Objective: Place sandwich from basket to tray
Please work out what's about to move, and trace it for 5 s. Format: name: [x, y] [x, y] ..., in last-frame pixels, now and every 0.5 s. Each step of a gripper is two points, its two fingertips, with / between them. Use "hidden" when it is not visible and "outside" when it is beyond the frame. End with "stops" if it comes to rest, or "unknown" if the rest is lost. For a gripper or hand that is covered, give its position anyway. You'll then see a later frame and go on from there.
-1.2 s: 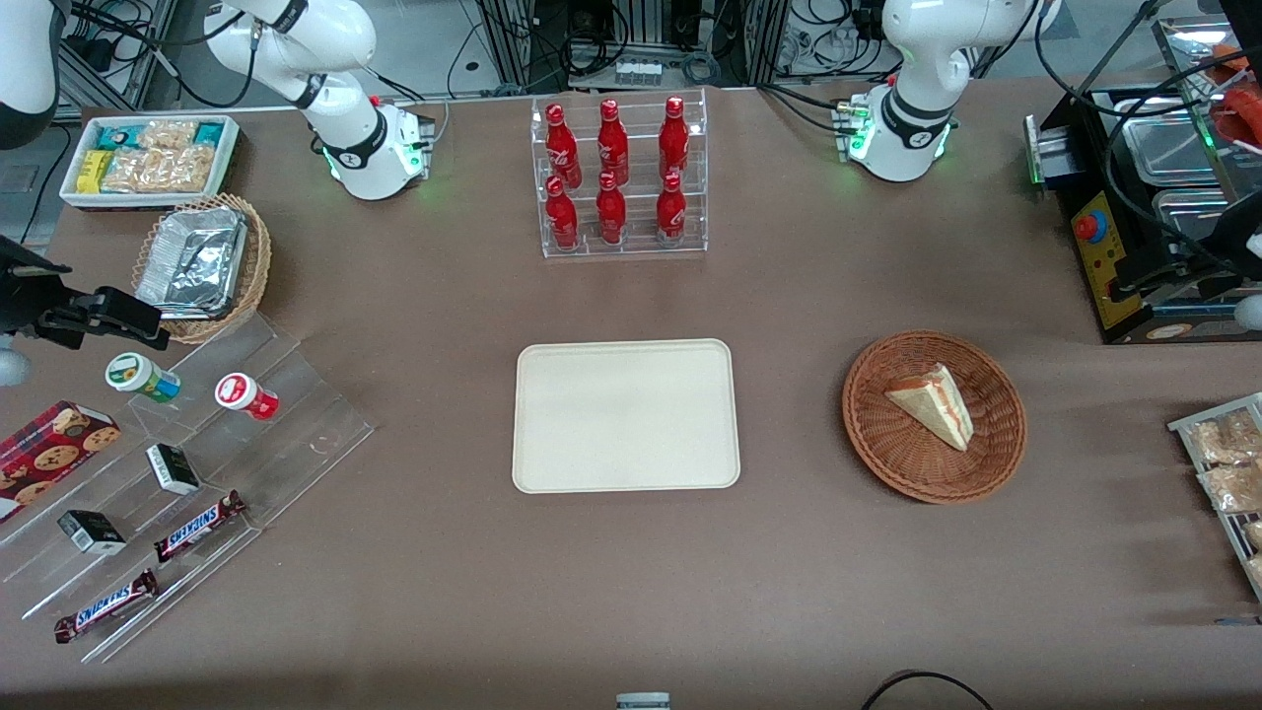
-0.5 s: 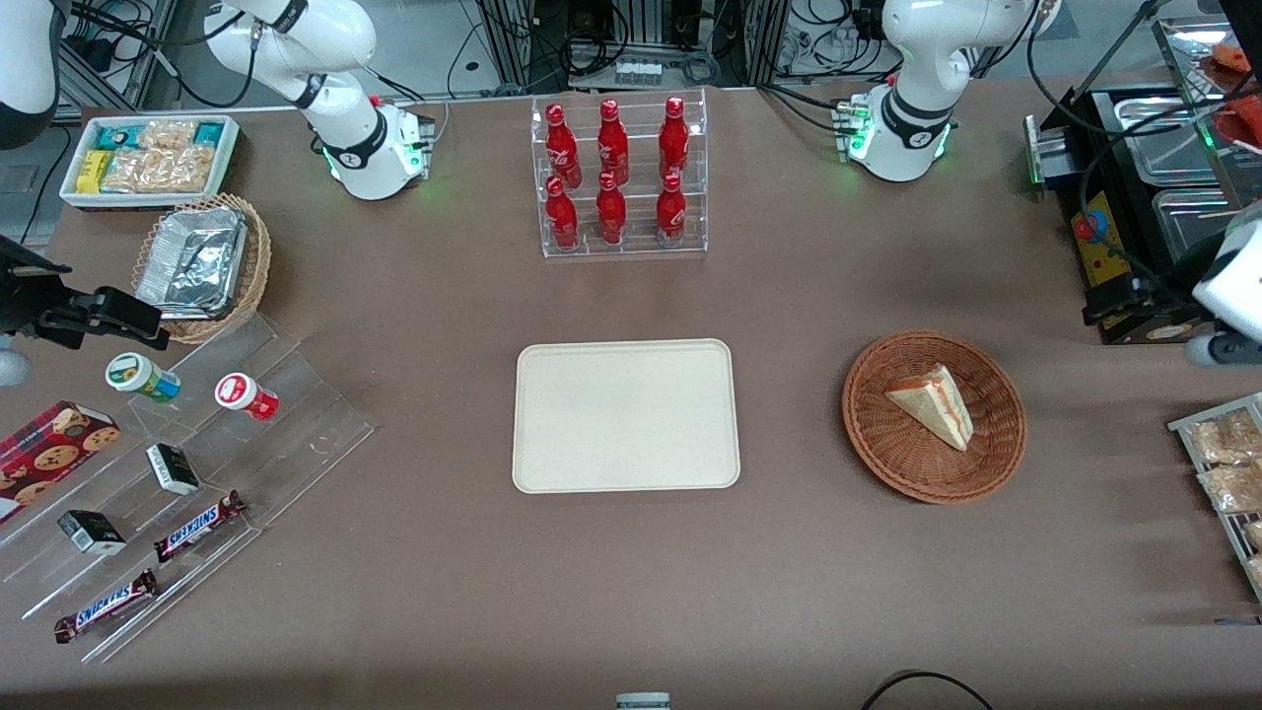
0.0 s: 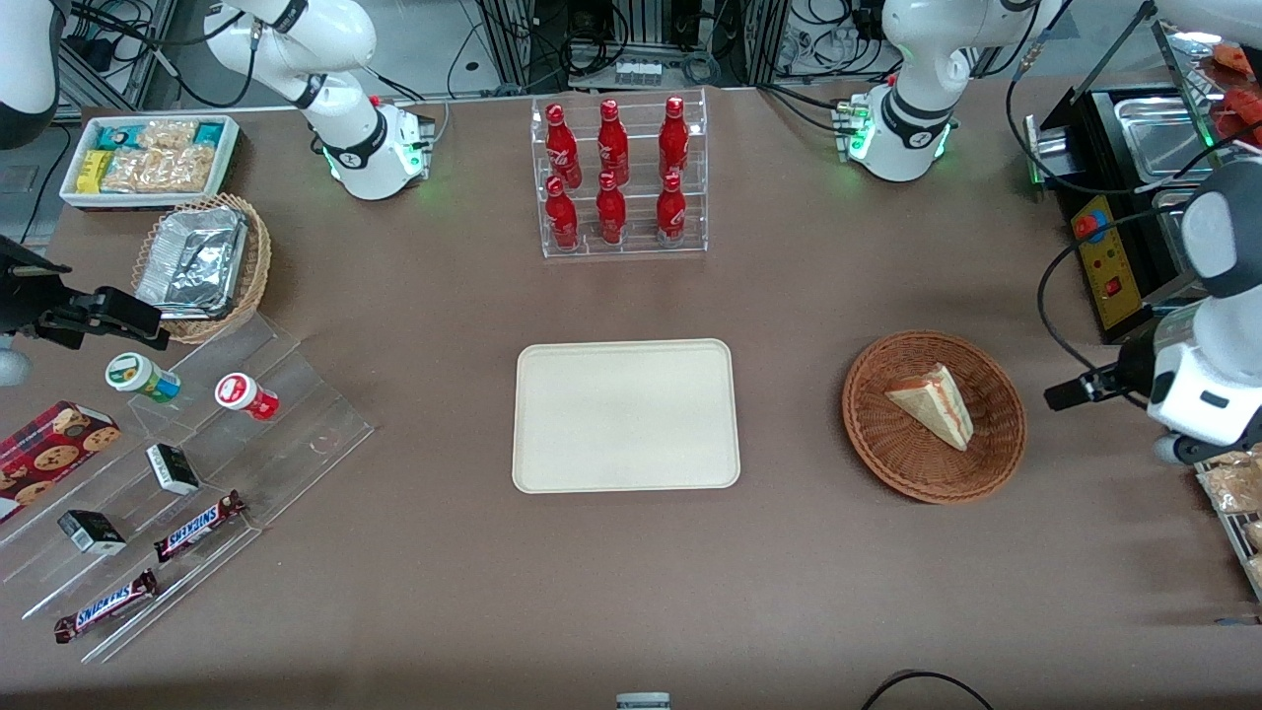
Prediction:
triangular sandwich: [935, 404] [935, 404] [935, 404] [935, 405] [935, 405] [935, 406] [938, 406] [937, 391] [836, 374] [762, 377] [700, 386]
gripper: [1053, 400]/[1118, 377] [992, 433]/[1040, 399] [947, 416]/[985, 381] [941, 402]/[977, 365] [929, 402]/[964, 366] [923, 407]/[953, 376] [933, 397]/[943, 387] [942, 376]/[949, 369] [838, 347]/[846, 343] [699, 339]/[708, 338] [656, 356]/[664, 356]

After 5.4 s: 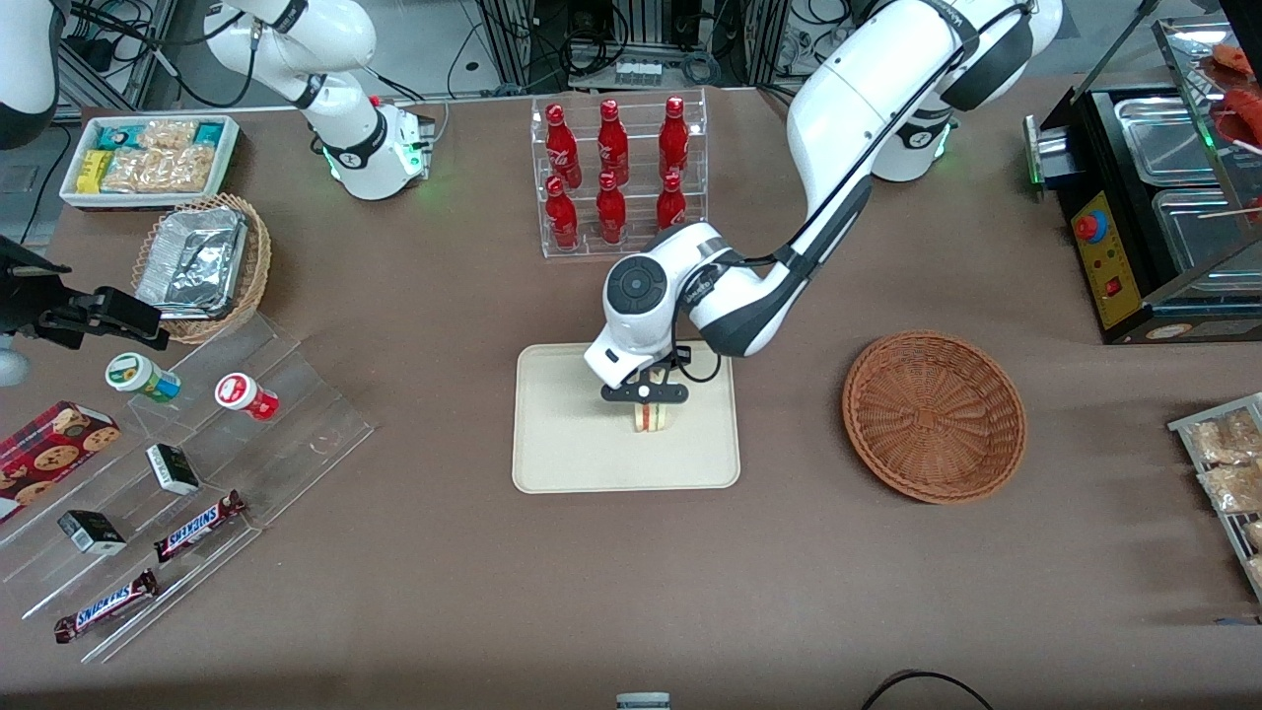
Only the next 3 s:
gripper: [648, 372]/[656, 371] [642, 385]/[655, 384] [640, 377]/[690, 373] [721, 333]/[787, 315] [911, 293]/[990, 273] [1059, 251]/[1144, 243] [1136, 204]/[1225, 199]

